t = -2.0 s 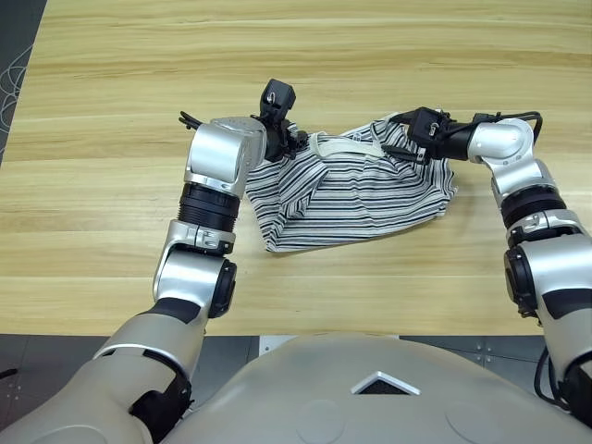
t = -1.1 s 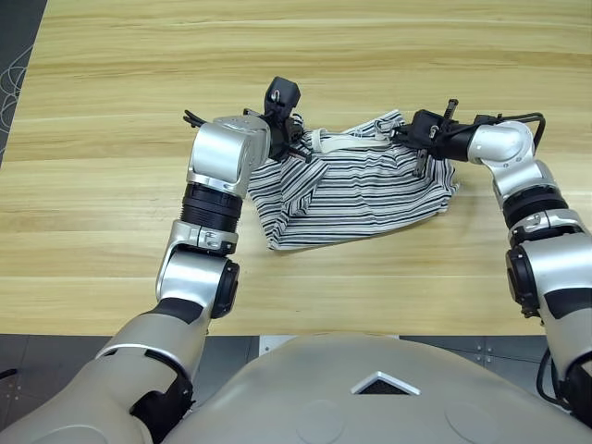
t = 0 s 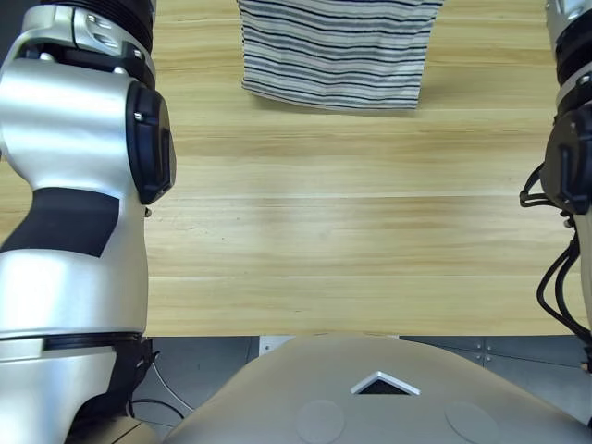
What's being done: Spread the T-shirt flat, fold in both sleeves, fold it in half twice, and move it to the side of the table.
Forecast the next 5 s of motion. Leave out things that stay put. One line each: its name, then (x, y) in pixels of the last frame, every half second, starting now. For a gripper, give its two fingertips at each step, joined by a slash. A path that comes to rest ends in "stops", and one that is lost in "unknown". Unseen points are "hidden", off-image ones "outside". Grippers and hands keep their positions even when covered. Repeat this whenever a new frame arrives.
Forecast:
black and white striped T-shirt: (338, 32) (334, 84) (331, 135) (328, 180) (328, 203) (328, 202) (326, 197) (316, 185) (320, 188) (331, 202) (329, 203)
left gripper: outside outside outside (251, 233)/(244, 249) (267, 275)/(250, 308) (283, 96)/(293, 128) (254, 99)/(274, 118) (250, 97)/(270, 113) (242, 85)/(263, 98) (252, 107)/(270, 118) (256, 68)/(283, 80)
right gripper: outside outside outside (427, 221)/(430, 235) (413, 244)/(426, 278) (375, 109)/(369, 143) (360, 101)/(350, 131) (380, 169)/(378, 200) (415, 176)/(414, 209) (428, 203)/(427, 237) (410, 153)/(403, 191)

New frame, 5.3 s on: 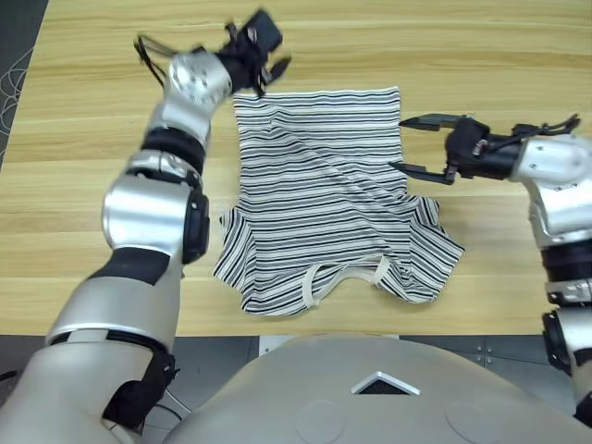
black and white striped T-shirt: (328, 203) (337, 195) (346, 186) (352, 180) stops
left gripper: (259, 44)/(291, 57) (274, 61)/(296, 83) (290, 78)/(301, 109) (276, 130)/(281, 158) (227, 216)/(231, 229) (219, 228)/(223, 238) (228, 228)/(233, 238) (236, 238)/(242, 250) (244, 236)/(250, 249) (247, 239)/(254, 248) (248, 242)/(255, 251)
right gripper: (399, 123)/(388, 164) (397, 102)/(387, 139) (396, 80)/(386, 115) (427, 45)/(412, 74) (490, 0)/(465, 27) (488, 3)/(465, 49) (475, 19)/(452, 63) (472, 23)/(449, 66) (471, 24)/(448, 68) (470, 28)/(447, 71) (469, 30)/(446, 74)

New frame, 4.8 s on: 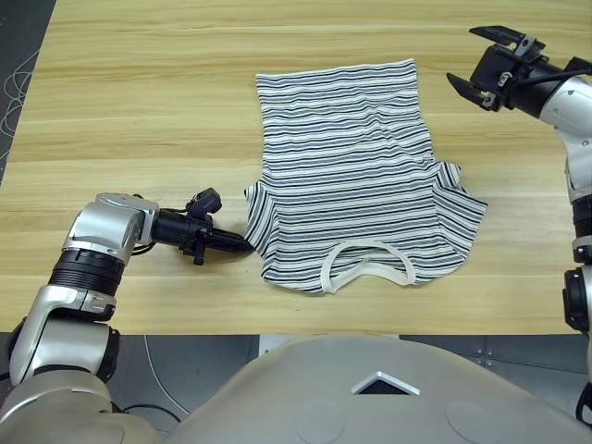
left gripper: (249, 242)/(255, 249) (248, 242)/(255, 254) (249, 239)/(256, 251) (250, 235)/(256, 244) (247, 238)/(254, 244) (230, 232)/(236, 236) (246, 209)/(251, 214) (282, 222)/(288, 228) (304, 227)/(307, 234) (300, 245)/(294, 260) (164, 24)/(178, 36)
right gripper: (469, 30)/(447, 73) (468, 31)/(446, 75) (466, 37)/(445, 79) (464, 40)/(444, 83) (457, 45)/(437, 87) (427, 64)/(410, 103) (420, 66)/(405, 105) (417, 69)/(403, 107) (416, 69)/(402, 108) (418, 66)/(402, 105) (499, 200)/(494, 214)

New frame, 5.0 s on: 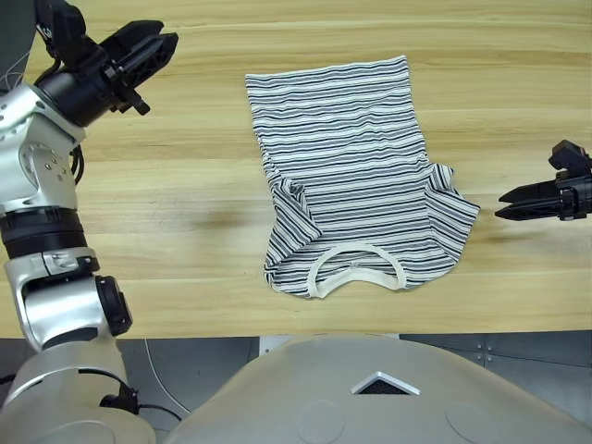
left gripper: (164, 24)/(178, 36) (153, 25)/(167, 35) (150, 20)/(166, 31) (152, 15)/(167, 26) (163, 14)/(179, 27) (183, 22)/(201, 41) (204, 31)/(223, 55) (226, 162)/(228, 185) (264, 257)/(253, 275) (290, 263)/(278, 279) (294, 260)/(282, 274)
right gripper: (499, 200)/(494, 214) (469, 201)/(465, 215) (472, 207)/(467, 217) (471, 201)/(466, 208) (463, 181)/(459, 189) (449, 168)/(446, 179) (436, 155)/(434, 168) (438, 202)/(442, 218) (433, 250)/(440, 264) (415, 256)/(423, 267) (406, 254)/(414, 264)

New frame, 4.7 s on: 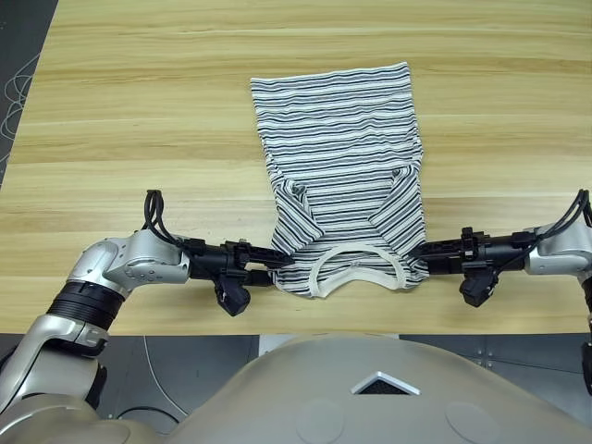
black and white striped T-shirt: (343, 177) (342, 175) (341, 173) (339, 168) (333, 163) (328, 220) (327, 192) (326, 185) (326, 178) stops
left gripper: (295, 262)/(282, 278) (293, 258)/(282, 271) (291, 255)/(283, 263) (286, 248)/(280, 253) (262, 253)/(256, 259) (253, 290)/(242, 296) (272, 206)/(264, 217) (262, 165)/(255, 175) (255, 132)/(250, 142) (255, 119)/(253, 134) (232, 49)/(236, 62)
right gripper: (408, 253)/(416, 265) (404, 254)/(412, 264) (400, 255)/(408, 263) (397, 247)/(405, 253) (396, 217)/(403, 225) (408, 276)/(418, 284) (412, 203)/(417, 217) (401, 157)/(404, 171) (390, 119)/(390, 134) (378, 109)/(374, 126) (388, 76)/(381, 93)

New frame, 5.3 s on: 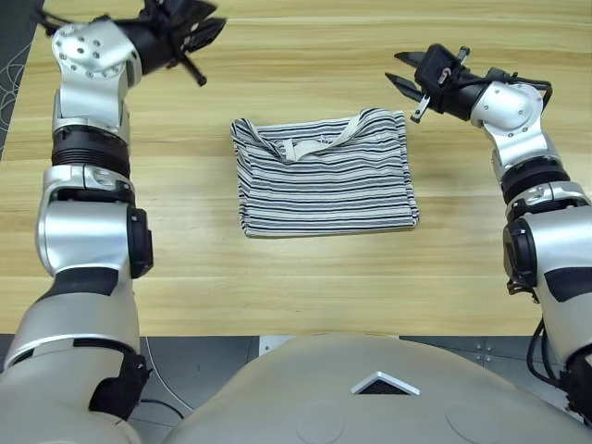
black and white striped T-shirt: (326, 178) (326, 178) (326, 178) (327, 181) (329, 184) (324, 182) (273, 142) (240, 136) (240, 137) (277, 146) (313, 154)
left gripper: (217, 6)/(227, 19) (293, 105)/(297, 117) (339, 167)/(340, 178) (339, 174)/(340, 185) (340, 183)/(341, 194) (330, 184)/(328, 194) (261, 150)/(255, 156) (254, 91)/(248, 99) (268, 92)/(263, 100) (306, 129)/(301, 136) (347, 142)/(341, 150)
right gripper: (394, 55)/(385, 74) (356, 72)/(351, 91) (333, 89)/(331, 109) (332, 110)/(330, 126) (336, 124)/(334, 137) (359, 115)/(356, 127) (366, 124)/(361, 140) (354, 113)/(349, 131) (367, 79)/(361, 100) (370, 66)/(364, 89) (370, 63)/(364, 86)

